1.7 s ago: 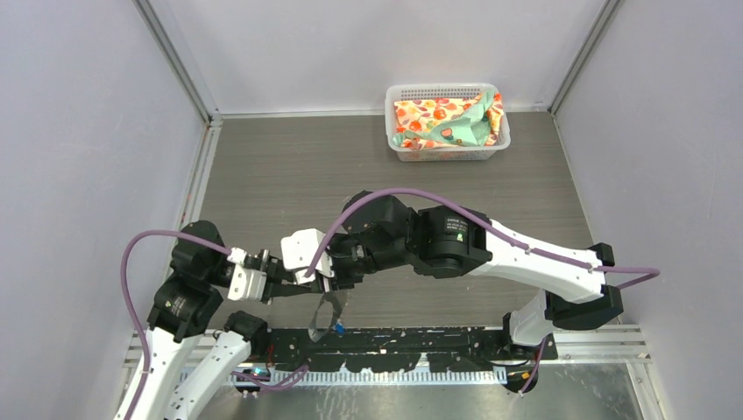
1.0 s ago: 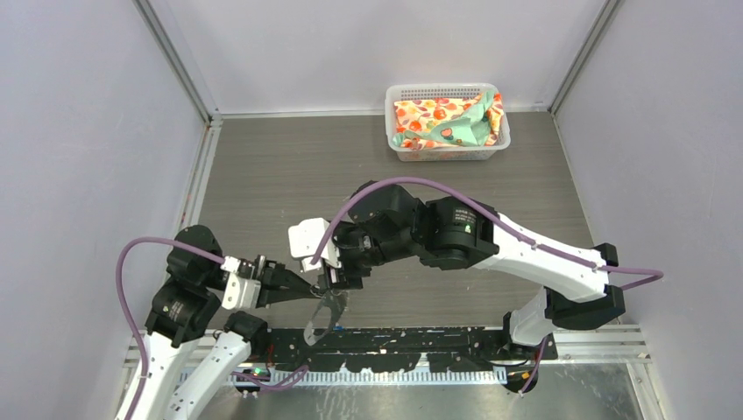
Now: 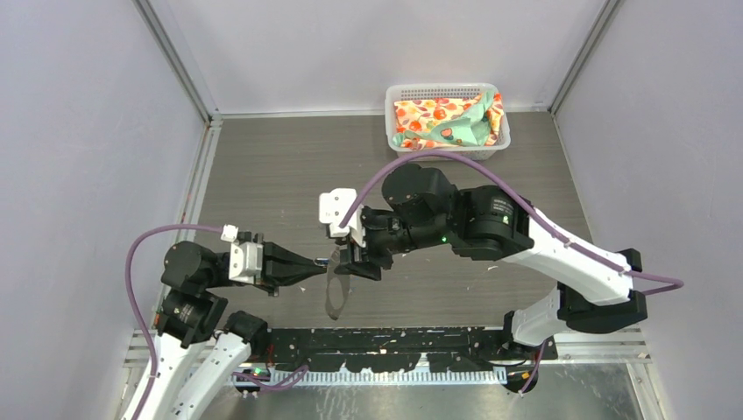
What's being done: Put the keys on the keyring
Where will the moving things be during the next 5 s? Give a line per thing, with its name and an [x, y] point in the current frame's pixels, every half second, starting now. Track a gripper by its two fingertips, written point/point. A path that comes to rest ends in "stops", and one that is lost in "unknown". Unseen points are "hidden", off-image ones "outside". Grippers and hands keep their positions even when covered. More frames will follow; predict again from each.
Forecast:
metal keyring plate: [337, 285] [337, 291] [333, 298] [331, 297] [331, 296] [334, 296] [336, 290] [334, 275] [324, 251] [299, 211] [286, 192]
key with blue tag: hidden [353, 303] [345, 315] [341, 310] [340, 308] [345, 311] [346, 308] [340, 298] [324, 276] [291, 232] [279, 214]
robot's left gripper: [329, 264]/[329, 265] [329, 266]/[329, 267] [329, 266]/[329, 267] [329, 263]/[329, 268] [323, 263]/[324, 281] [322, 259]/[324, 278] [329, 261]/[330, 267] [329, 262]/[329, 263] [328, 219]/[328, 220] [299, 175]/[299, 175] [284, 171]/[284, 172]
robot's right gripper: [336, 270]/[336, 244] [323, 269]/[322, 257] [322, 267]/[321, 260] [325, 262]/[325, 262] [330, 261]/[330, 261] [336, 268]/[336, 268] [329, 265]/[329, 265] [328, 264]/[328, 260] [366, 267]/[376, 237] [321, 303]/[329, 280] [254, 291]/[262, 266]

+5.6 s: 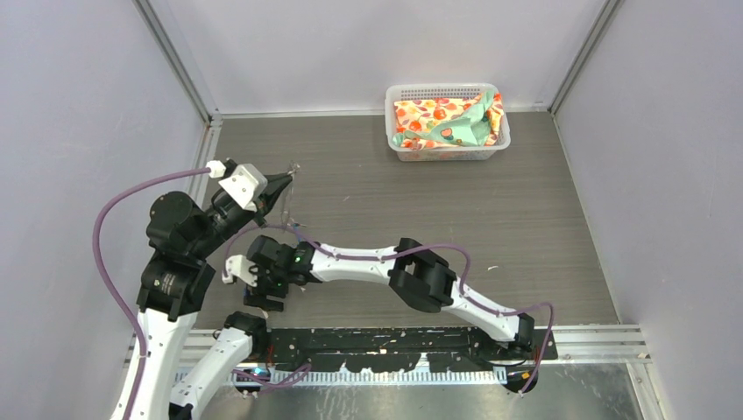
metal keyring plate: [288, 200] [311, 202] [307, 203] [309, 205] [312, 197] [312, 203] [311, 207] [310, 207] [313, 217] [316, 251] [318, 263]
key with blue tag: [296, 229] [333, 231] [331, 232] [320, 234] [320, 224] [316, 230] [318, 235] [316, 234] [307, 240] [307, 279] [325, 295]
second key with blue tag: [255, 298] [255, 298] [255, 298] [260, 297] [260, 297] hidden hidden [306, 291] [360, 280] stops
robot's left gripper: [291, 174]/[292, 175] [292, 175]/[293, 175] [292, 176]/[292, 176] [292, 176]/[293, 177] [294, 180]/[295, 180] [294, 179]/[295, 180] [293, 178]/[294, 178] [291, 177]/[292, 177] [308, 200]/[308, 201] [320, 241]/[320, 242] [312, 240]/[312, 240]
robot's right gripper: [266, 309]/[267, 283] [274, 305]/[277, 280] [253, 308]/[256, 283] [284, 305]/[285, 291] [316, 289]/[319, 275] [257, 300]/[258, 281] [265, 299]/[265, 296] [314, 283]/[314, 283] [372, 272]/[373, 269] [375, 256]/[399, 233] [376, 274]/[391, 258]

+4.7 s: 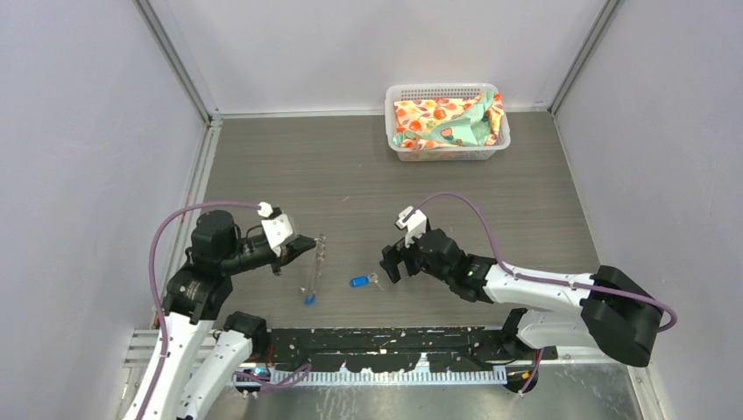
metal keyring plate: [318, 267] [319, 259] [322, 259] [323, 262] [325, 264] [328, 277] [331, 291] [332, 294] [333, 295] [329, 308] [329, 309]
key with blue tag: [308, 297] [325, 279] [335, 263] [333, 279] [328, 273] [335, 295] [344, 320] [344, 318] [340, 307] [343, 330] [339, 326]
second key with blue tag: [366, 281] [366, 281] [365, 282] [364, 282] [364, 278] [367, 268] [370, 257] [360, 261] [350, 267] [345, 284] hidden
robot's left gripper: [316, 241]/[316, 242] [311, 241]/[311, 242] [313, 244]/[314, 245] [314, 242]/[315, 243] [315, 248]/[316, 248] [318, 252]/[318, 252] [325, 265]/[325, 266] [327, 267]/[327, 268] [325, 279]/[325, 280] stops
robot's right gripper: [382, 262]/[407, 242] [372, 287]/[383, 273] [369, 281]/[375, 269] [368, 285]/[373, 273] [370, 277]/[372, 273] [371, 269]/[371, 269] [368, 257]/[368, 257] [365, 252]/[365, 252] [355, 260]/[355, 260] [347, 276]/[347, 276] [342, 280]/[342, 280]

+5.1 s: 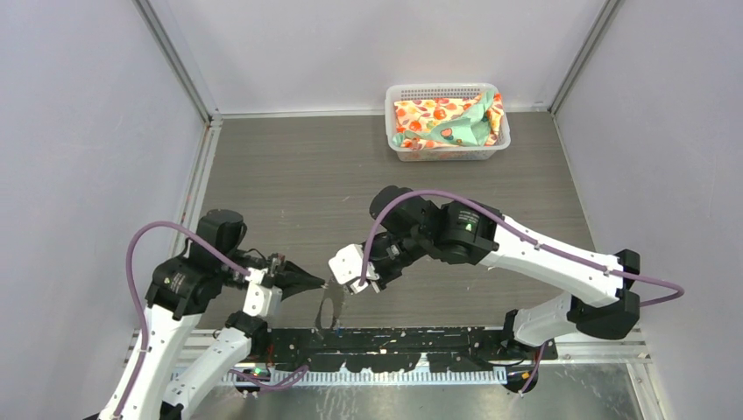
metal keyring plate: [330, 309] [333, 306] [331, 306] [330, 307] [333, 308] [333, 309] [335, 309] [334, 307] [337, 304] [341, 297] [341, 296]
robot's left gripper: [325, 283]/[325, 284] [327, 283]/[327, 284] [327, 284]/[327, 285] [328, 283]/[328, 283] [328, 284]/[328, 284] [328, 285]/[328, 286] [327, 288]/[327, 288] [327, 288]/[327, 289] [327, 287]/[327, 287] [332, 275]/[332, 276] [334, 266]/[334, 267]
robot's right gripper: [352, 281]/[352, 281] [341, 274]/[341, 274] [340, 275]/[340, 275] [339, 283]/[339, 283] [335, 284]/[335, 284] [334, 288]/[334, 288] [329, 286]/[329, 286] [326, 285]/[326, 285] [323, 281]/[323, 281] [323, 270]/[321, 265] [322, 261]/[320, 249]

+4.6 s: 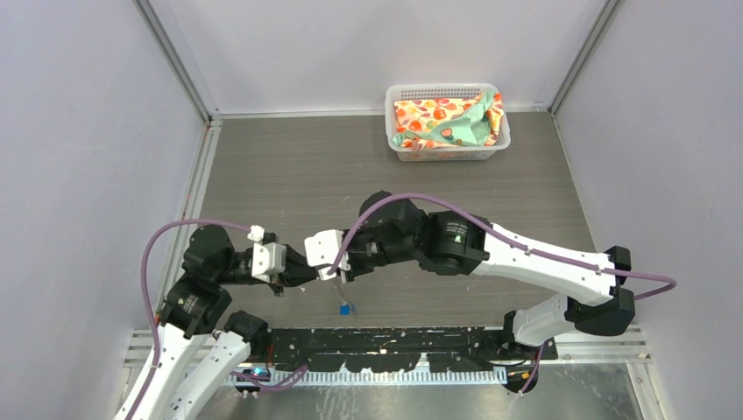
key with blue tag: [345, 309] [344, 312] [342, 315] [341, 317] [339, 311] [350, 295] [352, 295] [348, 297] [352, 300] [354, 313] [365, 323]
robot's left gripper: [333, 269]/[333, 270] [333, 267]/[333, 268] [332, 272]/[332, 273] [332, 272]/[332, 273] [332, 264]/[332, 265] [331, 259]/[331, 260] [331, 259]/[331, 260] [331, 258]/[331, 259] [321, 259]/[323, 269] [335, 253]/[332, 276] [335, 269]/[330, 289]
robot's right gripper: [323, 265]/[322, 259] [322, 263]/[320, 250] [325, 274]/[320, 257] [327, 272]/[321, 254] [329, 264]/[324, 240] [337, 272]/[334, 256] [331, 265]/[330, 259] [331, 258]/[331, 258] [343, 261]/[343, 261] [337, 278]/[337, 278] [335, 284]/[335, 284]

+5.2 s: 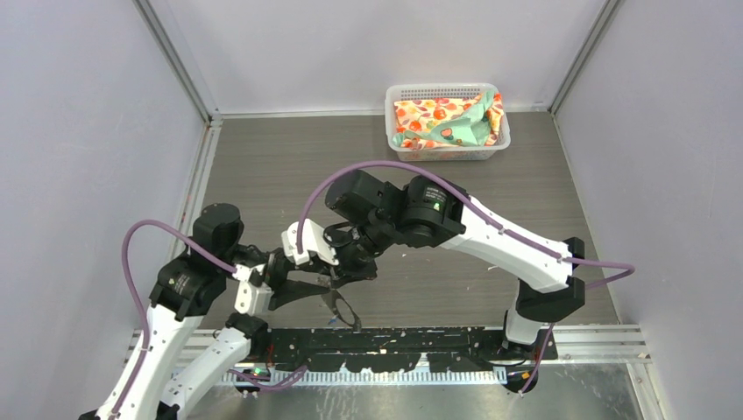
metal keyring plate: [340, 307] [351, 306] [349, 302] [346, 314] [353, 329] [347, 321] [342, 320] [347, 312] [350, 306] [353, 300] [349, 293]
key with blue tag: [334, 320] [364, 316] [357, 309] [342, 327] [355, 341] [359, 341] [339, 339] [346, 324] [355, 324] [363, 324] [343, 305]
second key with blue tag: hidden hidden hidden hidden hidden [344, 308] [342, 305] hidden hidden [353, 275] hidden
robot's left gripper: [335, 271]/[331, 289] [329, 284]/[329, 287] [328, 288]/[327, 289] [337, 245]/[329, 286] [350, 260]/[340, 293] [343, 280]/[333, 308] [343, 284]/[335, 306] [339, 280]/[334, 299] [336, 288]/[335, 293] [336, 283]/[335, 288] [337, 261]/[336, 281]
robot's right gripper: [334, 285]/[334, 285] [336, 280]/[336, 280] [336, 275]/[336, 275] [339, 297]/[339, 297] [347, 315]/[347, 315] [337, 302]/[337, 302] [337, 303]/[337, 303] [339, 295]/[339, 295] [342, 281]/[342, 281] [343, 273]/[343, 273] [344, 269]/[344, 269]

